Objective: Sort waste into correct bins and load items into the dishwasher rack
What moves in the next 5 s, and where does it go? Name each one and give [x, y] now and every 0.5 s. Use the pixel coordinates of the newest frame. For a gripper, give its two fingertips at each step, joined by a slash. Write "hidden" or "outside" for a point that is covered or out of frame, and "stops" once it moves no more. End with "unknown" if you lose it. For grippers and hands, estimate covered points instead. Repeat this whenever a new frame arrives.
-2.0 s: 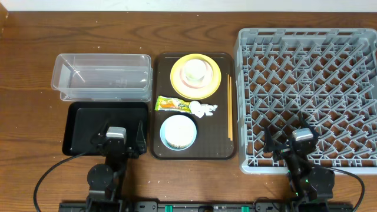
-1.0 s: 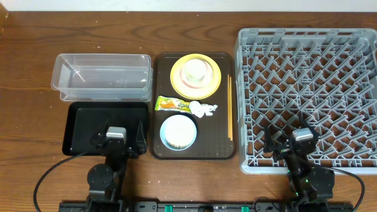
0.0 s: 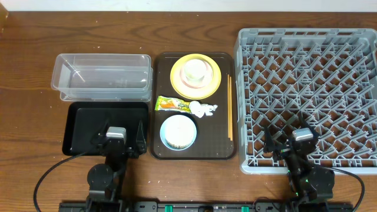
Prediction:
robot's left gripper: [109, 119]/[141, 122] [109, 119]/[141, 122] [109, 119]/[141, 122] [109, 119]/[141, 122] [109, 119]/[141, 122] [109, 119]/[141, 122] [113, 118]/[143, 121] [123, 131]/[153, 138] [129, 128]/[155, 131] [144, 127]/[145, 127] [156, 129]/[162, 129]

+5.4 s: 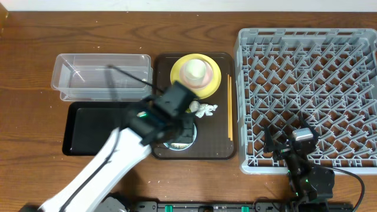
robot's left gripper: [180, 131]/[190, 132] [195, 128]/[205, 129] [193, 128]/[209, 130] [178, 116]/[200, 121] [173, 113]/[200, 118] [187, 115]/[188, 115] [188, 126]/[189, 126] [190, 120]/[194, 121] [174, 108]/[185, 107] [175, 105]/[189, 105] [178, 102]/[198, 101]

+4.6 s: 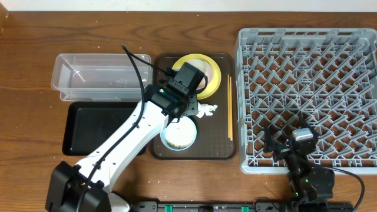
crumpled white napkin: [202, 109] [202, 109] [202, 109] [202, 109] [205, 109] [202, 105] [171, 80] [153, 65] hidden hidden hidden
robot's left gripper: [177, 104]/[191, 104] [178, 103]/[198, 102] [189, 106]/[207, 108] [189, 108]/[207, 111] [192, 107]/[206, 110] [197, 110]/[198, 110] [182, 88]/[182, 88] [124, 75]/[126, 74] [104, 80]/[120, 73] [104, 80]/[124, 72] [101, 73]/[122, 62]

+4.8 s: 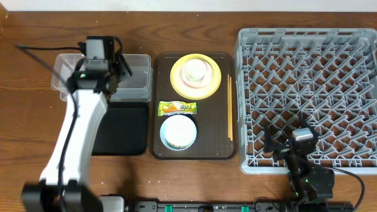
robot's left gripper: [101, 73]/[121, 64] [115, 87]/[134, 76] [155, 104]/[174, 101] [160, 110]/[171, 110] [150, 116]/[155, 116] [157, 126]/[159, 126] [166, 104]/[183, 103] [181, 108]/[198, 109] [179, 111]/[196, 113] [178, 111]/[196, 113] [192, 103]/[210, 106]

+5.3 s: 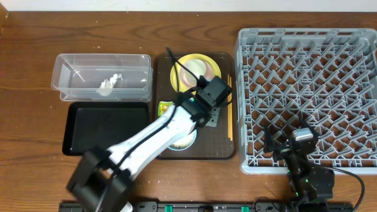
robot's left gripper: [195, 110]/[209, 114] [191, 108]/[204, 111] [190, 108]/[202, 112] [190, 110]/[199, 113] [190, 108]/[199, 111] [190, 108]/[199, 111] [193, 111]/[195, 111] [195, 106]/[196, 106] [188, 98]/[190, 99] [147, 117]/[149, 117] [157, 130]/[159, 130]

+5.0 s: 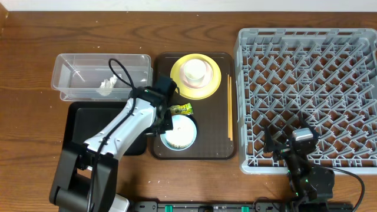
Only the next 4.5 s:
green and yellow snack wrapper: [174, 114] [174, 114] [174, 114] [174, 114] [174, 114] [174, 113] [175, 112] [170, 102] [156, 65] hidden
light blue bowl with rice: [178, 132] [191, 133] [208, 132] stops
robot's left gripper: [157, 130]/[159, 130] [171, 135]/[172, 135] [182, 133]/[189, 134] [163, 119]/[175, 121] [160, 112]/[171, 116] [163, 117]/[174, 122] [168, 118]/[171, 120] [169, 112]/[170, 113] [149, 66]/[150, 66] [117, 67]/[117, 67]

